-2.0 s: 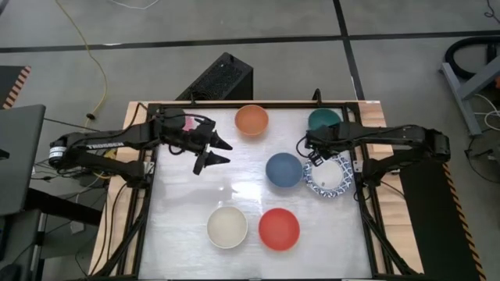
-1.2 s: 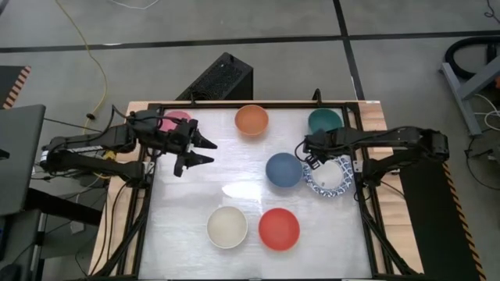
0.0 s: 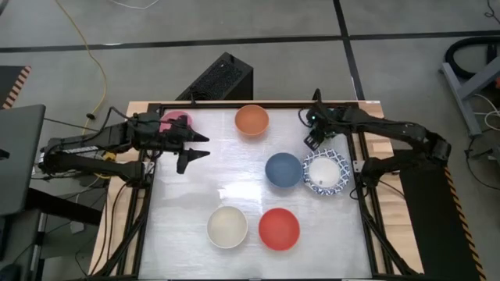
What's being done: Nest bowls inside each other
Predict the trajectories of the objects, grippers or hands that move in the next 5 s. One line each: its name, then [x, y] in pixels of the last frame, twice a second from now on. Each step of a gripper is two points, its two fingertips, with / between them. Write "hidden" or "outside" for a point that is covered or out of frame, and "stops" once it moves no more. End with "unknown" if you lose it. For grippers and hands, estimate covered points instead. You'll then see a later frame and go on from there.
teal bowl: [325, 123] [325, 123] [326, 122] [325, 121] [328, 140] [329, 157] [326, 163] [325, 165] stops
robot's left gripper: [209, 140]/[209, 152] [186, 138]/[187, 149] [181, 135]/[184, 146] stops
robot's right gripper: [312, 135]/[318, 129] [310, 137]/[317, 130] [314, 135]/[315, 134] [308, 128]/[308, 128] [318, 161]/[318, 161] [318, 178]/[318, 177] [315, 179]/[315, 179] [314, 180]/[314, 180] [315, 180]/[316, 180] [315, 181]/[315, 180] [313, 184]/[314, 182]

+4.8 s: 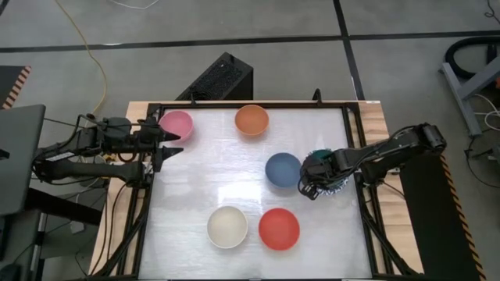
pink bowl: [177, 126] [177, 126] [177, 126] [177, 126] [177, 126] [177, 126] [177, 126] [189, 133] [202, 140] [214, 148] [224, 131]
robot's left gripper: [181, 138]/[184, 149] [181, 138]/[184, 149] [183, 136]/[187, 147] [189, 142]/[194, 152] [184, 133]/[190, 142] [180, 128]/[187, 137] [184, 140]/[187, 144] [190, 146]/[190, 147] [198, 141]/[198, 141] [209, 157]/[209, 157] [219, 135]/[219, 135]
robot's right gripper: [313, 183]/[313, 182] [313, 184]/[317, 179] [310, 179]/[314, 174] [308, 179]/[312, 174] [309, 180]/[312, 175] [306, 181]/[309, 175] [306, 181]/[309, 175] [304, 176]/[307, 170] [287, 175]/[289, 168] [269, 161]/[271, 153] [266, 127]/[271, 121]

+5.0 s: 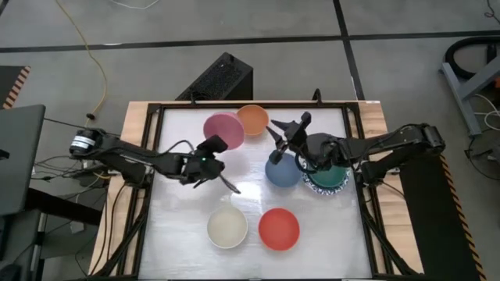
pink bowl: [224, 131] [231, 126] [233, 126] [233, 127] [232, 128] [232, 129] [233, 138] [232, 143] [231, 148] [240, 153] [260, 146]
robot's left gripper: [219, 135]/[219, 135] [224, 130]/[224, 131] [226, 131]/[226, 131] [227, 133]/[227, 133] [226, 132]/[226, 132] [226, 135]/[226, 135] [228, 136]/[223, 138] [225, 137]/[219, 139] [218, 145]/[215, 151] [225, 154]/[221, 161] [219, 154]/[215, 166]
robot's right gripper: [266, 127]/[271, 121] [249, 127]/[254, 121] [240, 121]/[244, 116] [242, 119]/[246, 114] [243, 120]/[246, 116] [245, 121]/[245, 120] [242, 126]/[242, 125] [242, 127]/[243, 126] [245, 128]/[245, 128] [247, 139]/[247, 138] [263, 130]/[263, 130]

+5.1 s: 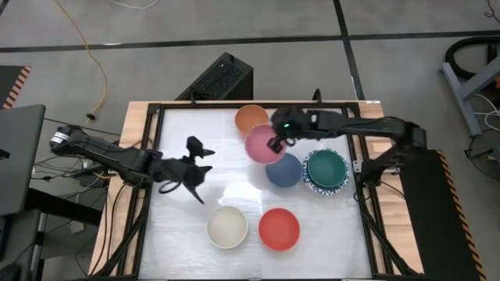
pink bowl: [265, 144] [306, 141] [318, 157] [324, 163] [326, 167] stops
robot's left gripper: [215, 153]/[213, 166] [200, 148]/[200, 165] [200, 150]/[200, 167] [200, 150]/[200, 167] [200, 149]/[200, 167] [209, 157]/[209, 174] [216, 156]/[214, 173] [231, 139]/[229, 154] [250, 131]/[247, 145] [246, 129]/[243, 141] [243, 132]/[242, 133]
robot's right gripper: [272, 127]/[272, 127] [324, 126]/[325, 126] [333, 146]/[333, 146] [341, 154]/[341, 154] [340, 157]/[344, 156] [338, 157]/[344, 155] [339, 157]/[343, 155] [332, 159]/[336, 158] [328, 161]/[332, 159] [324, 163]/[328, 160] [321, 164]/[325, 161]

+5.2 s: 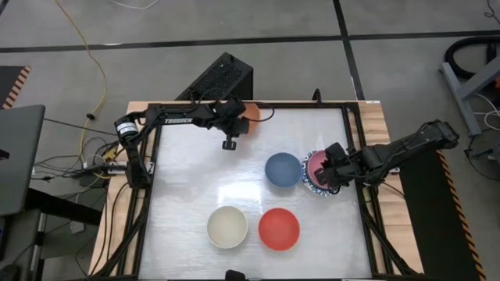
orange bowl: [244, 118] [246, 121] [247, 127] [252, 129] [251, 123] [252, 121] [256, 122] [260, 124] [262, 128] [272, 133] [292, 139]
robot's left gripper: [243, 132]/[242, 132] [244, 137]/[244, 137] [243, 143]/[243, 143] [245, 144]/[245, 144] [246, 137]/[246, 137] [246, 137]/[246, 137] [251, 137]/[251, 137] [254, 138]/[254, 138] [258, 146]/[258, 146] [260, 151]/[255, 154] [241, 149]/[240, 157]
robot's right gripper: [321, 164]/[325, 161] [320, 162]/[324, 159] [318, 157]/[322, 155] [305, 151]/[309, 148] [295, 130]/[299, 127] [280, 124]/[284, 120] [274, 121]/[283, 112] [270, 115]/[278, 108] [275, 115]/[275, 114] [275, 118]/[275, 118] [292, 117]/[292, 117]

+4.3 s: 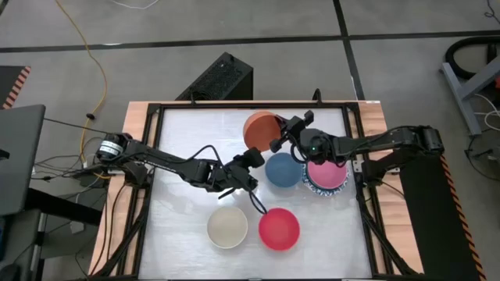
orange bowl: [263, 131] [284, 137] [305, 142] [326, 148] [326, 156] [327, 165] stops
robot's left gripper: [261, 151]/[258, 152] [254, 152]/[251, 158] [226, 154]/[225, 163] [210, 155]/[210, 160] [204, 158]/[204, 160] [204, 158]/[204, 160] [205, 158]/[205, 161] [214, 157]/[215, 167] [222, 158]/[223, 168] [241, 164]/[240, 173] [258, 167]/[257, 176]
robot's right gripper: [275, 116]/[275, 116] [281, 115]/[281, 115] [314, 123]/[314, 123] [333, 139]/[333, 139] [339, 152]/[339, 152] [337, 159]/[337, 159] [334, 161]/[337, 159] [332, 162]/[339, 157] [336, 155]/[341, 152] [339, 152]/[342, 151] [341, 153]/[342, 153]

